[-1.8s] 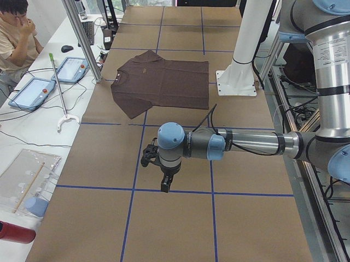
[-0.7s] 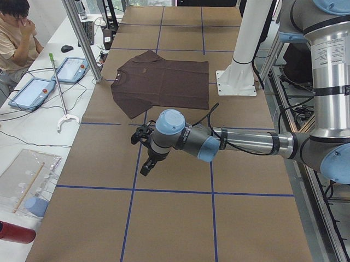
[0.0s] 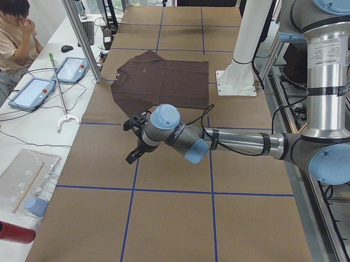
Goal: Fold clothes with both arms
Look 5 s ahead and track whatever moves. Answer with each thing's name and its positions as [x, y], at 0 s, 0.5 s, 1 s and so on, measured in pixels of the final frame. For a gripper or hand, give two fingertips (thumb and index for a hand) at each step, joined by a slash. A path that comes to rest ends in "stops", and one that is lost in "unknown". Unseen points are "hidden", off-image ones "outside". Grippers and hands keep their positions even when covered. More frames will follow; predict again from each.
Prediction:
person's left-side hand: [20, 21]/[25, 19] [20, 21]/[26, 19] [21, 21]/[26, 19] [21, 21]/[26, 19] [21, 21]/[27, 19] [22, 21]/[27, 19] [22, 21]/[27, 19] [23, 22]/[28, 20] [27, 32]/[32, 31] [36, 53]/[40, 55] [37, 51]/[41, 53]
robot's left gripper: [131, 161]/[146, 149] [130, 158]/[145, 147] [129, 157]/[145, 146] [129, 156]/[145, 145] [129, 156]/[145, 145] [129, 157]/[145, 145] [129, 157]/[145, 145] [129, 156]/[145, 145] [129, 155]/[145, 144] [122, 136]/[138, 128] [124, 116]/[137, 106]
robot's right gripper: [164, 8]/[163, 5] [149, 30]/[150, 26] [147, 46]/[148, 41] [150, 51]/[151, 46] [150, 53]/[151, 48] [149, 53]/[150, 51] [148, 51]/[148, 51] [142, 57]/[142, 57] [141, 66]/[142, 65] [141, 61]/[144, 56] [143, 40]/[144, 35]

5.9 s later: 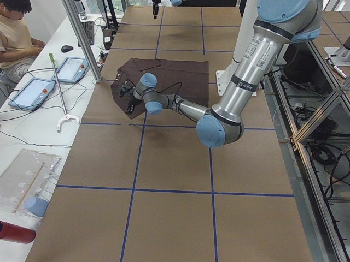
person's left-side hand: [39, 47]/[43, 50] [39, 48]/[43, 50] [39, 47]/[43, 49] [37, 44]/[41, 47] [35, 42]/[39, 44] [33, 39]/[38, 41] [32, 37]/[36, 39] [30, 36]/[35, 37] [29, 34]/[33, 35] [28, 32]/[32, 32] [29, 32]/[32, 31]
robot's left gripper: [127, 113]/[129, 105] [128, 118]/[130, 111] [132, 119]/[134, 113] [133, 116]/[133, 114] [133, 109]/[133, 108] [137, 92]/[137, 92] [139, 89]/[139, 89] [139, 90]/[141, 86] [147, 89]/[151, 79] [165, 92]/[169, 82] [188, 101]/[190, 90]
robot's right gripper: [155, 20]/[154, 16] [156, 19]/[155, 15] [156, 19]/[155, 15] [156, 19]/[155, 15] [157, 19]/[155, 15] [157, 19]/[155, 15] [156, 19]/[155, 15] [156, 19]/[155, 15] [164, 28]/[164, 24] [184, 45]/[186, 41] [198, 53]/[200, 49]

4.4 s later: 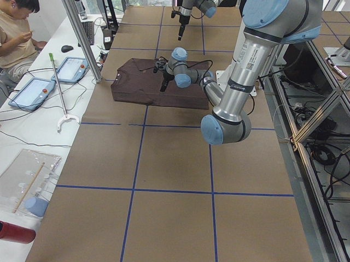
person's left-side hand: [28, 33]/[33, 33] [28, 31]/[31, 31] [32, 35]/[36, 35] [36, 38]/[40, 40] [38, 41]/[43, 44] [39, 42]/[43, 45] [39, 43]/[43, 46] [36, 45]/[40, 48] [34, 47]/[38, 50] [32, 50]/[36, 52] [32, 51]/[36, 53]
person's right-side hand: [40, 42]/[46, 43] [40, 42]/[47, 43] [40, 41]/[46, 42] [40, 41]/[44, 42] [39, 41]/[43, 42] [38, 41]/[43, 43] [38, 41]/[42, 44] [36, 43]/[40, 46] [35, 45]/[38, 48] [34, 47]/[37, 51] [34, 48]/[36, 52]
robot's left gripper: [161, 91]/[165, 81] [183, 98]/[185, 87] [200, 108]/[200, 101] [205, 110]/[204, 104] [206, 110]/[206, 106] [207, 110]/[207, 107] [207, 108]/[207, 108] [207, 107]/[207, 107] [206, 106]/[206, 106] stops
robot's right gripper: [179, 40]/[181, 37] [196, 52]/[198, 48] [200, 54]/[202, 50] [200, 54]/[202, 50] [200, 54]/[202, 50] [200, 54]/[202, 50] [200, 54]/[202, 50] [200, 55]/[203, 52] [204, 59]/[205, 56] [206, 61]/[207, 59] [206, 63]/[208, 61]

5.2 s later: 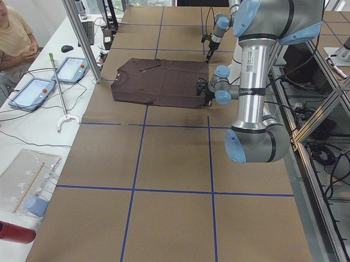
dark brown T-shirt: [162, 82] [162, 82] [165, 81] [171, 80] [168, 80] [163, 81] [158, 82] stops
person's left-side hand: [32, 52]/[36, 54] [31, 55]/[35, 56] [28, 57]/[32, 59] [24, 59]/[28, 61] [23, 59]/[27, 61] [23, 58]/[26, 60] [22, 58]/[26, 59] [23, 56]/[27, 57] [23, 57]/[27, 58] [23, 57]/[27, 58] [22, 54]/[26, 55]
person's right-side hand: [34, 48]/[36, 52] [32, 51]/[34, 56] [30, 53]/[31, 58] [26, 54]/[27, 59] stops
robot's left gripper: [204, 106]/[204, 105] [204, 106]/[204, 105] [211, 91]/[211, 91] [216, 75]/[216, 74] [191, 73]/[191, 73] [169, 75]/[169, 75] [149, 84]/[149, 84] [139, 95]/[140, 95] [139, 100]/[139, 100] [138, 101]/[139, 100] [142, 105]/[148, 97]
robot's right gripper: [207, 63]/[208, 62] [207, 62]/[207, 61] [209, 51]/[209, 51] [209, 35]/[209, 35] [194, 32]/[194, 32] [174, 33]/[175, 33] [158, 44]/[158, 44] [148, 52]/[149, 52] [147, 54]/[148, 54] [146, 54]/[148, 52] [146, 52]/[150, 46]

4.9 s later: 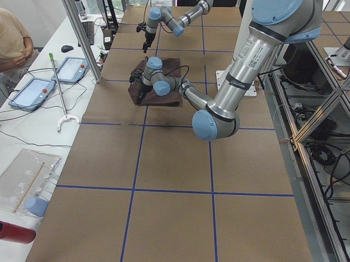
dark brown T-shirt: [155, 82] [155, 82] [155, 82] [155, 82] [155, 82] [152, 86] [146, 92] [142, 95] [139, 97] [136, 98] [135, 98]
person's left-side hand: [22, 58]/[26, 59] [19, 32]/[24, 32] [10, 17]/[10, 13] [15, 27]/[17, 25] [22, 39]/[25, 40] outside outside outside outside outside outside
person's right-side hand: [26, 54]/[26, 58] [30, 52]/[32, 57] [30, 51]/[33, 56] [29, 48]/[32, 52] [29, 43]/[32, 47] outside outside outside outside outside outside
robot's left gripper: [140, 105]/[145, 97] [162, 107]/[166, 97] [178, 107]/[178, 102] [181, 106]/[181, 102] [181, 104]/[181, 104] [170, 110]/[170, 110] [134, 121]/[134, 121] [107, 118]/[108, 118] [106, 121]/[109, 116] [111, 119]/[117, 110] [111, 119]/[118, 110]
robot's right gripper: [146, 52]/[150, 47] [148, 50]/[152, 44] [148, 49]/[152, 43] [148, 49]/[152, 43] [148, 49]/[152, 43] [148, 49]/[152, 44] [148, 49]/[152, 44] [150, 51]/[154, 46] [152, 58]/[156, 53] [148, 71]/[151, 67] [150, 77]/[153, 73]

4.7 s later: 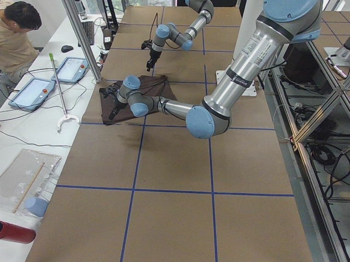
dark brown T-shirt: [135, 98] [135, 98] [135, 98] [135, 98] [135, 98] [136, 98] [140, 95] [150, 89] [164, 83] [166, 81] [166, 81]
person's left-side hand: outside outside [19, 64]/[21, 68] [31, 49]/[35, 51] [35, 45]/[40, 47] [35, 45]/[42, 48] [32, 35]/[40, 36] [31, 31]/[40, 33] [32, 32]/[40, 35] [30, 29]/[38, 31] [27, 25]/[36, 25]
person's right-side hand: outside outside [40, 37]/[44, 41] [37, 41]/[40, 44] [35, 40]/[39, 44] [34, 39]/[38, 42] [34, 33]/[40, 33] [35, 30]/[42, 27] [36, 27]/[44, 24] [31, 26]/[38, 22] [24, 25]/[31, 22]
robot's right gripper: [149, 73]/[152, 70] [150, 78]/[153, 74] [152, 79]/[154, 76] [152, 79]/[155, 76] [153, 79]/[155, 76] [154, 78]/[154, 78] [156, 75]/[156, 75] [175, 69]/[175, 69] [186, 67]/[186, 65] [190, 69]/[191, 63] [194, 71]/[192, 67]

